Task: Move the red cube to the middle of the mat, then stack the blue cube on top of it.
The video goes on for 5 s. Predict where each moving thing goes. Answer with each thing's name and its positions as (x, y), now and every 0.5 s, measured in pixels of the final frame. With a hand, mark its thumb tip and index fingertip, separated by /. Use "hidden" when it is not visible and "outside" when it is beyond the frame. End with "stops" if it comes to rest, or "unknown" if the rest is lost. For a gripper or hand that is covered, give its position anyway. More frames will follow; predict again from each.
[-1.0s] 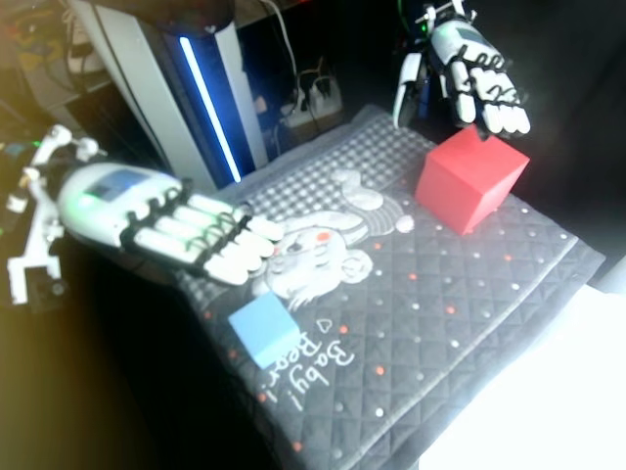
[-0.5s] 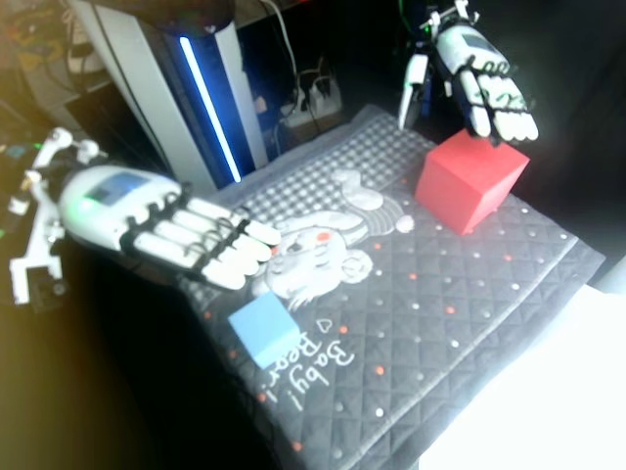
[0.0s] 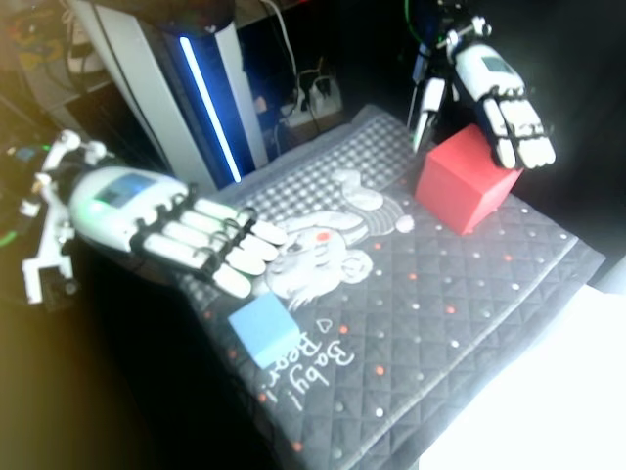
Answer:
red cube: (471, 179) (467, 179) (453, 168) (403, 187) (361, 205) (350, 223) (345, 230) stops
blue cube: (265, 329) (265, 329) (265, 329) (265, 329) (265, 329) (265, 329) (265, 329) (265, 329) (265, 329) (270, 331) (257, 312)
left robot hand: (205, 235)/(286, 238) (205, 237)/(284, 242) (205, 239)/(284, 246) (204, 241)/(281, 248) (203, 243)/(280, 250) (203, 243)/(281, 249) (214, 256)/(288, 274) (232, 277)/(299, 317) (250, 299)/(309, 360) (252, 306)/(304, 356) (240, 289)/(290, 331)
right robot hand: (416, 150)/(509, 166) (415, 172)/(490, 205) (402, 164)/(471, 188) (357, 159)/(402, 203) (320, 156)/(347, 215) (309, 157)/(351, 210) (327, 148)/(390, 183) (362, 131)/(451, 139) (398, 115)/(513, 96) stops

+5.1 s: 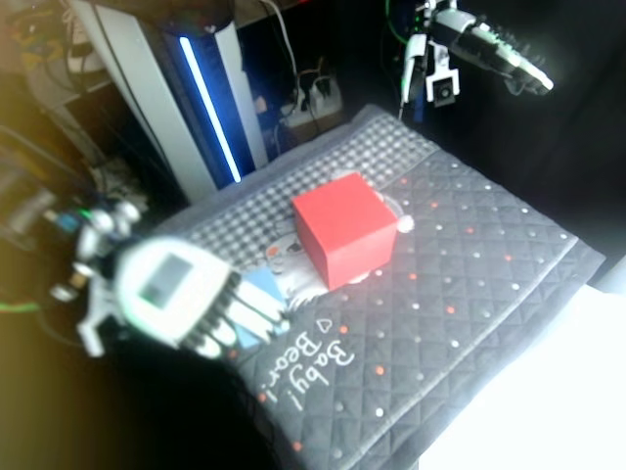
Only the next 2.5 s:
blue cube: (253, 307) (292, 227) (327, 181) (342, 184) hidden hidden
left robot hand: (237, 284)/(287, 325) (263, 220)/(321, 214) (289, 185)/(356, 159) (306, 186)/(390, 166) (300, 177)/(408, 146) (289, 174)/(401, 142)

